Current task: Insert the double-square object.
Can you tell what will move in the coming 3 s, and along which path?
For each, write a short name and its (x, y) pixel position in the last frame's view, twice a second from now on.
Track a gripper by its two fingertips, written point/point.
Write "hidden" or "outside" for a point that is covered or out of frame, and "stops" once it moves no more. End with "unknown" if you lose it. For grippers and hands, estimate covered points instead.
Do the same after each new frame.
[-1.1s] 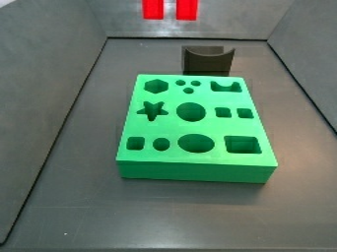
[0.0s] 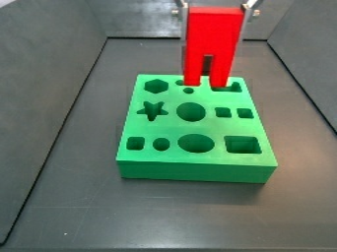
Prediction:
red double-square peg: (211, 45) (226, 60) (240, 79) (249, 86) (245, 86) (239, 95) (234, 111)
green shape-hole board: (195, 129) (195, 129) (195, 129) (195, 129) (195, 129) (189, 132) (187, 138)
gripper: (226, 37)/(198, 36) (238, 51)/(211, 51) (251, 73)/(226, 72) (260, 79)/(236, 79) (257, 79)/(233, 80) (248, 90)/(225, 90) (244, 108)/(221, 108)

